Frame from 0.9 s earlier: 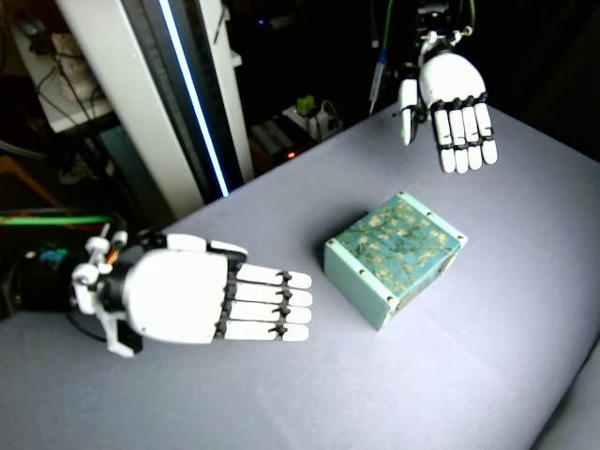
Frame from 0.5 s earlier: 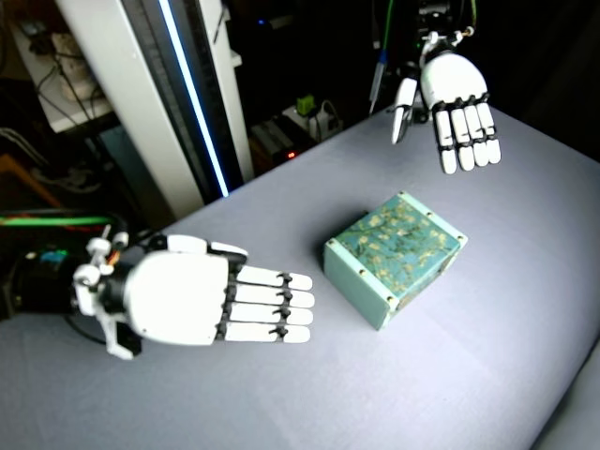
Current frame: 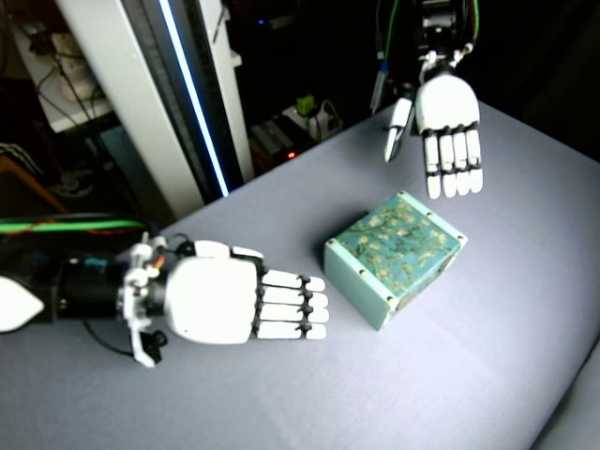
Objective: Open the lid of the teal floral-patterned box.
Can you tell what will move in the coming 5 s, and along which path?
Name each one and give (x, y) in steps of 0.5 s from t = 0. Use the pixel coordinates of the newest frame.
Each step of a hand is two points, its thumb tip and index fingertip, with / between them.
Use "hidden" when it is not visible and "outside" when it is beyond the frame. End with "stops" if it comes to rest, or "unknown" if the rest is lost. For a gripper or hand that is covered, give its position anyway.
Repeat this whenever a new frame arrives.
teal floral-patterned box: (395, 258) (395, 258) (395, 258) (395, 258) (395, 258) (401, 257) (405, 256) (406, 257) (404, 259) stops
left robot hand: (262, 256)/(324, 285) (272, 251)/(336, 281) (274, 244)/(340, 280) (273, 244)/(338, 283) (278, 235)/(340, 277) (284, 230)/(352, 273) (288, 223)/(360, 270) (286, 219)/(357, 268) (278, 221)/(346, 266) (271, 223)/(335, 263) (280, 226)/(342, 266)
right robot hand: (387, 160)/(434, 198) (380, 175)/(418, 212) (382, 179)/(419, 214) (382, 179)/(420, 215) (382, 179)/(421, 215) (387, 176)/(432, 210) (392, 173)/(444, 207) (392, 168)/(446, 205) (387, 164)/(433, 202) (381, 159)/(420, 198) (383, 167)/(423, 205)

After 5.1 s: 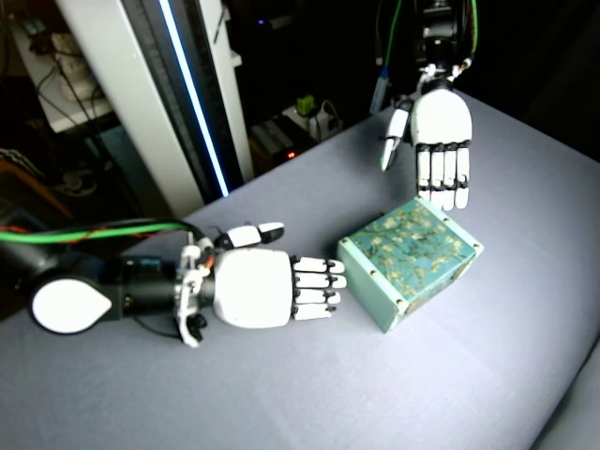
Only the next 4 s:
teal floral-patterned box: (409, 262) (415, 264) (418, 266) (421, 267) (423, 268) (428, 268) (434, 270) (440, 274) (441, 275)
left robot hand: (283, 227)/(344, 267) (289, 224)/(354, 270) (293, 220)/(359, 263) (299, 214)/(368, 258) (305, 208)/(377, 252) (315, 197)/(397, 243) (333, 201)/(415, 248) (345, 218)/(426, 271) (334, 197)/(421, 246)
right robot hand: (383, 170)/(425, 206) (391, 171)/(434, 205) (391, 169)/(441, 204) (391, 167)/(446, 202) (392, 165)/(452, 199) (391, 165)/(457, 199) (395, 172)/(463, 207) (411, 183)/(480, 220) (414, 158)/(484, 187)

